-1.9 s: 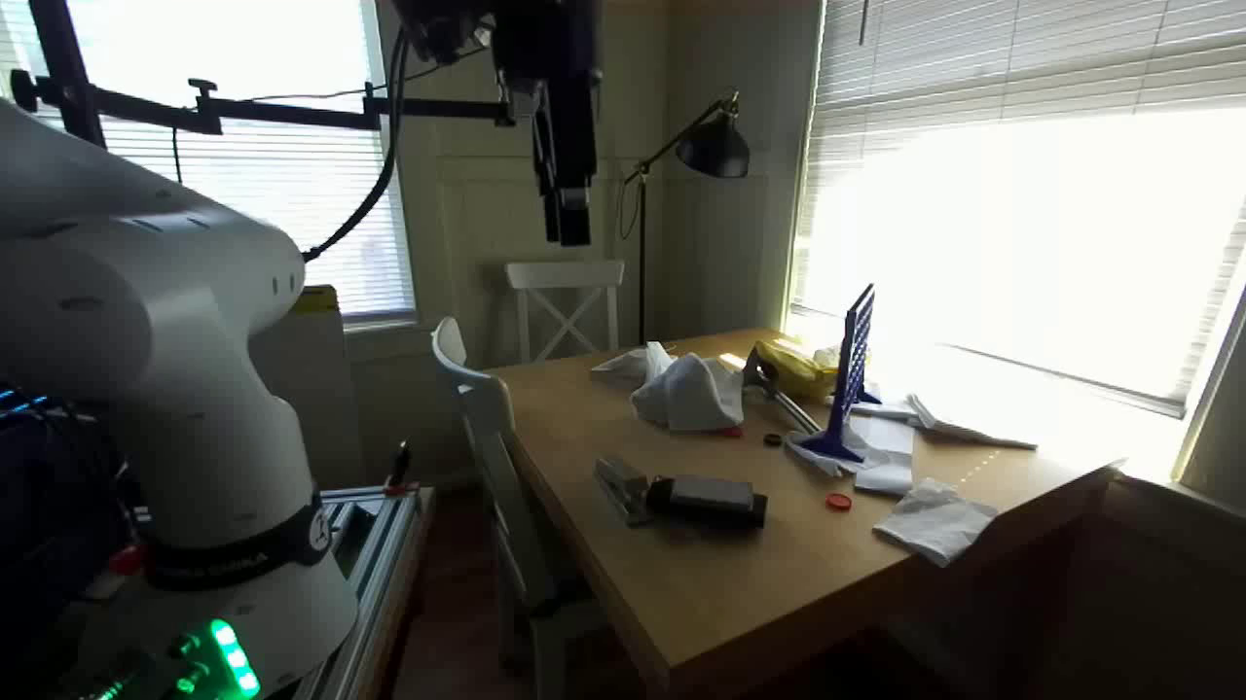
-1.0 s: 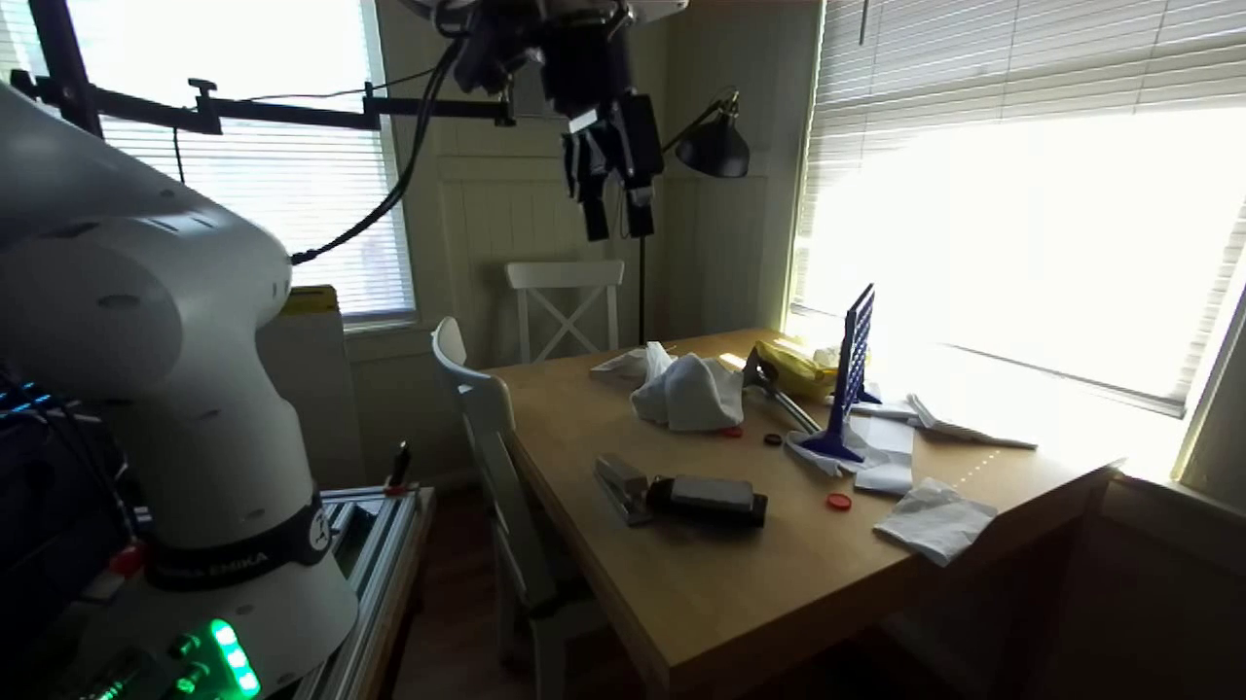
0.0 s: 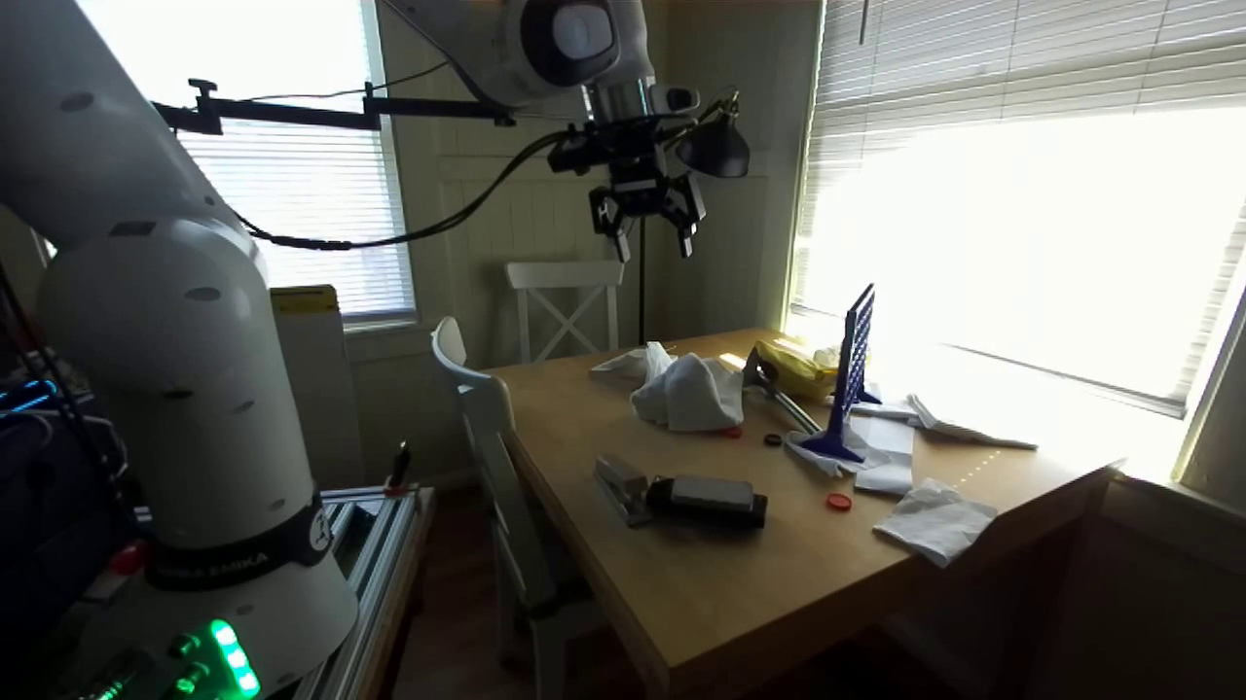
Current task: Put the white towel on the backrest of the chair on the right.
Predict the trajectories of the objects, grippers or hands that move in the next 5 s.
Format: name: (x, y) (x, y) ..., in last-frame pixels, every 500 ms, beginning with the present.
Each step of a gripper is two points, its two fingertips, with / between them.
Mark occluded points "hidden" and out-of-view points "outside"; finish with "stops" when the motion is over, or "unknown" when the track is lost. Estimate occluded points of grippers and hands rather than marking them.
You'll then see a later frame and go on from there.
white towel: (691, 395) (691, 395) (691, 395) (691, 395) (691, 395) (691, 395) (691, 395) (691, 395) (693, 373) (667, 339) (649, 308)
gripper: (686, 254)/(629, 260) (682, 273)/(627, 272) (699, 324)/(649, 316) (711, 340)/(666, 332) (714, 344)/(669, 336) (719, 354)/(673, 349) (707, 368)/(679, 366) (695, 368)/(691, 368) (693, 334)/(691, 334) (668, 268)/(665, 267) (651, 230)/(649, 230)

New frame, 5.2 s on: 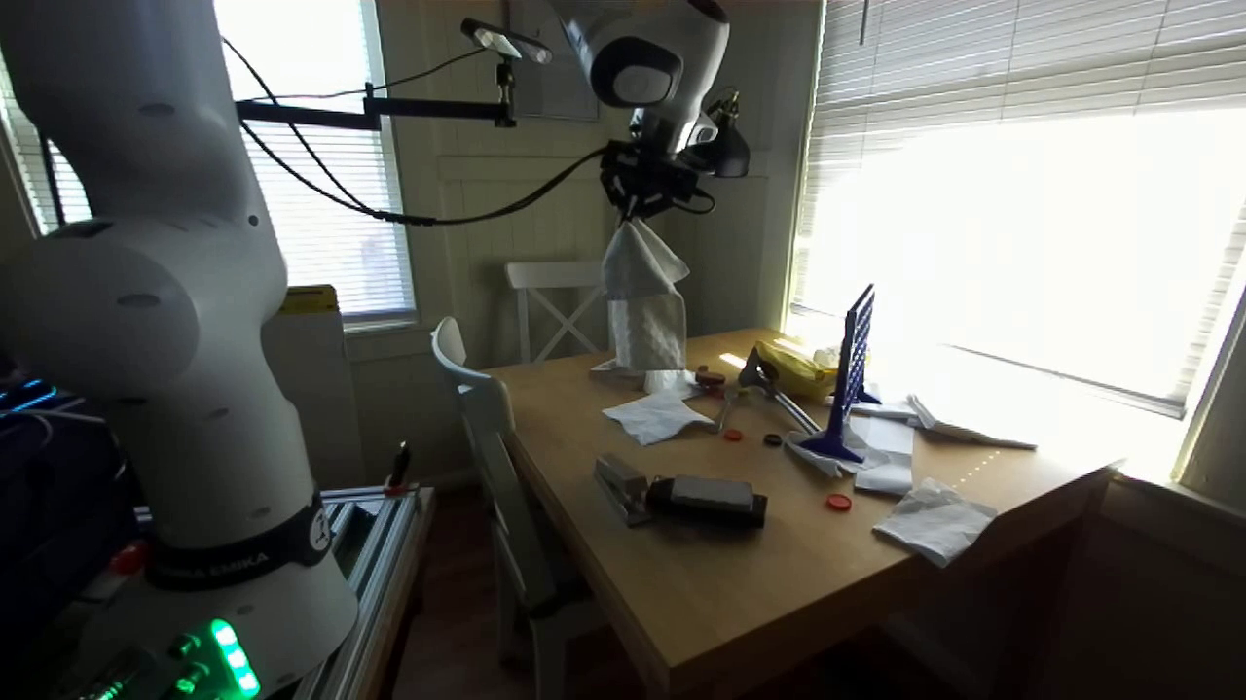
white towel: (644, 297) (537, 312) (510, 315) (489, 316) (465, 321) (449, 338) (446, 357) (446, 368) (446, 375) (444, 381) (452, 390)
gripper: (627, 228)/(624, 228) (535, 233)/(532, 231) (509, 238)/(506, 236) (485, 244)/(482, 243) (437, 255)/(434, 254) (411, 279)/(409, 278) (404, 302)/(403, 301) (384, 332)/(383, 330) (409, 330)/(393, 316) (465, 287)/(423, 260) (497, 252)/(443, 221)

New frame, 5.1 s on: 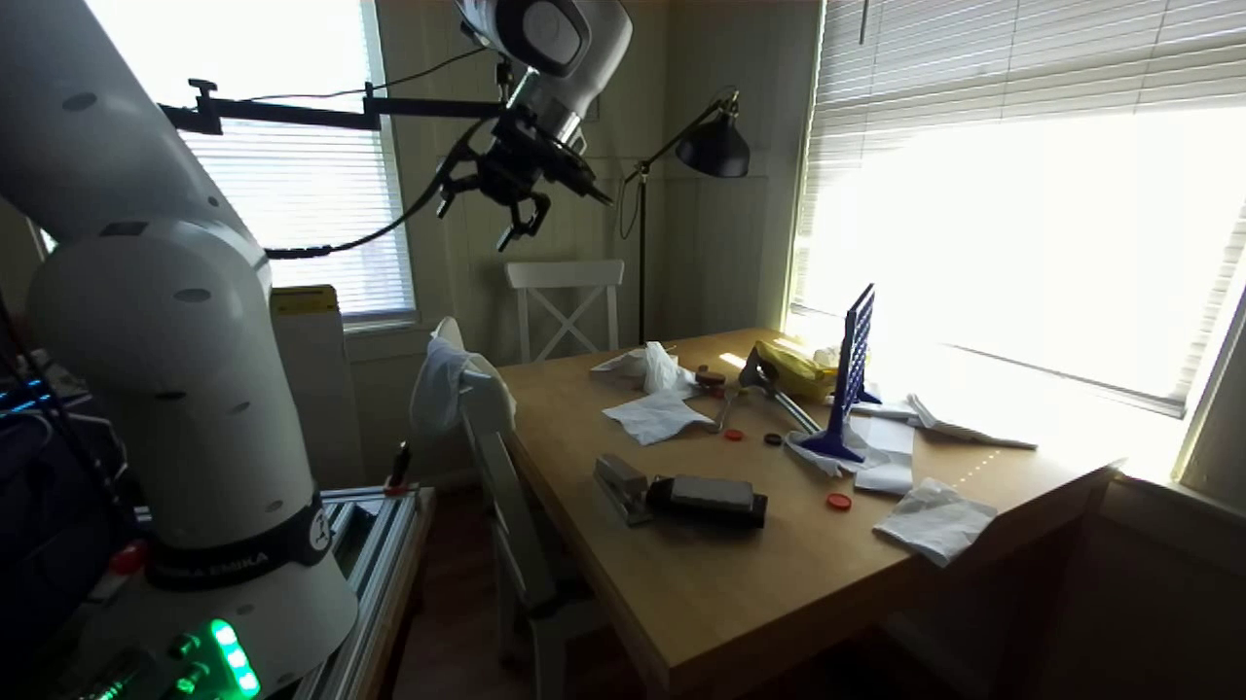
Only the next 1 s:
gripper: (499, 250)/(444, 219) (523, 218)/(462, 192) (571, 161)/(505, 142)

